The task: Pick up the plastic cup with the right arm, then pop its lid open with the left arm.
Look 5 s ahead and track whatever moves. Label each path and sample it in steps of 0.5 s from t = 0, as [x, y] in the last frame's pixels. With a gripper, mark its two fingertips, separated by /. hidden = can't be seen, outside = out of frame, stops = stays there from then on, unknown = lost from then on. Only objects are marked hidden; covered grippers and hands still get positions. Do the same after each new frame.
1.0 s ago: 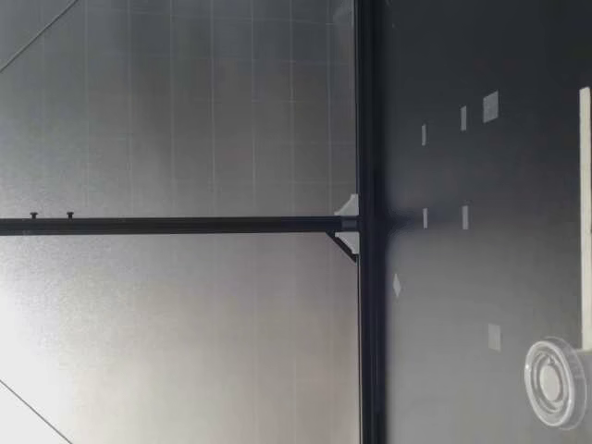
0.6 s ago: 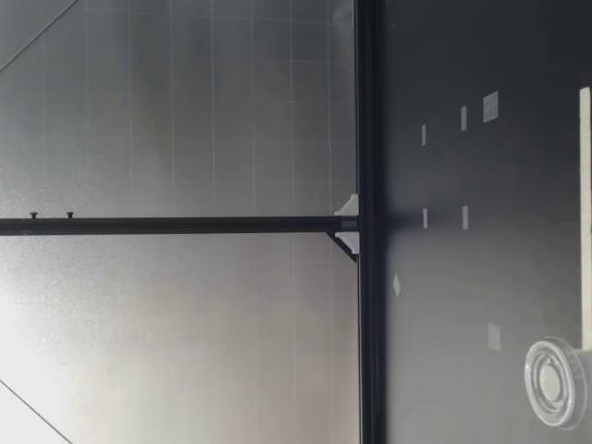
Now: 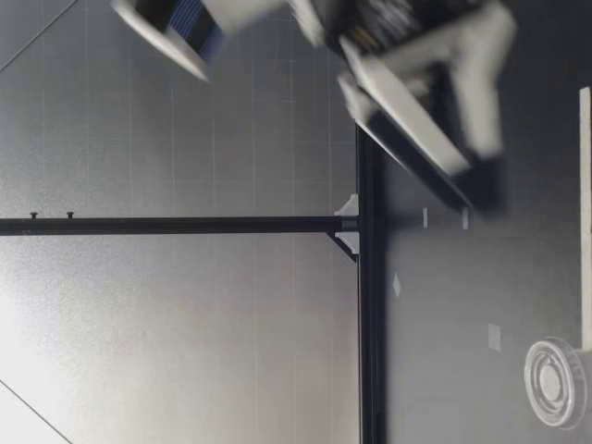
clear plastic cup: [558, 383] [558, 383] [558, 383] [560, 381] [563, 383] [556, 382] [505, 370] [455, 358] [403, 326] [345, 332] [337, 369]
clear plastic lid: [551, 383] [551, 383] [551, 383] [551, 382] [553, 388] [544, 392] [493, 380] [443, 368] [390, 335] [327, 340] [319, 377]
right gripper: [495, 212]/[462, 209] [588, 301]/[543, 283] [590, 335]/[549, 313] [590, 353]/[556, 327] [590, 372]/[566, 346] [583, 386]/[564, 361] [540, 375]/[518, 353] [497, 363]/[471, 345] [449, 332]/[425, 319] [387, 339]/[372, 325] [378, 377]/[364, 361]
left gripper: outside [496, 436]/[509, 442] [500, 406]/[514, 423] [524, 403]/[537, 420] [536, 402]/[553, 419] [544, 401]/[564, 419] outside outside [340, 413]/[384, 409] [305, 413]/[398, 406] [265, 423]/[383, 410]

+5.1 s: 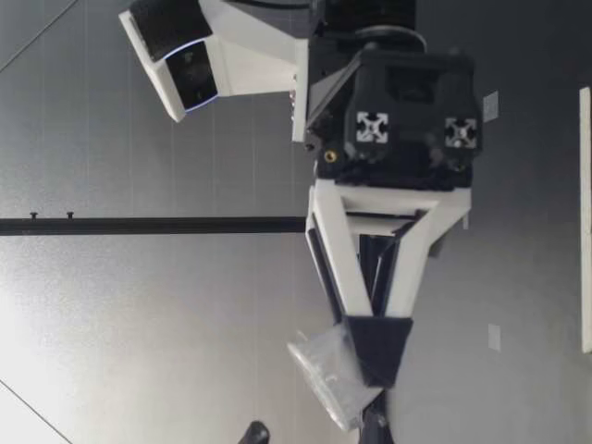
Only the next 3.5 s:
clear plastic cup: [338, 376] [388, 387] [460, 350] [314, 313] [306, 313] [307, 311] [311, 311] [312, 311]
clear plastic lid: [320, 385] [371, 388] hidden hidden hidden hidden hidden hidden
right gripper: [379, 385]/[365, 368] [439, 409]/[416, 389] [517, 366]/[487, 350] [357, 338]/[350, 326] [349, 339]/[343, 326] [351, 337]/[345, 325] [355, 337]/[349, 325] [357, 337]/[350, 325]
left gripper: [258, 425]/[377, 411] [262, 425]/[387, 428] [250, 428]/[367, 411] [327, 403]/[339, 405] [314, 400]/[326, 403] [311, 400]/[323, 402] [314, 399]/[327, 402] [315, 399]/[328, 402]

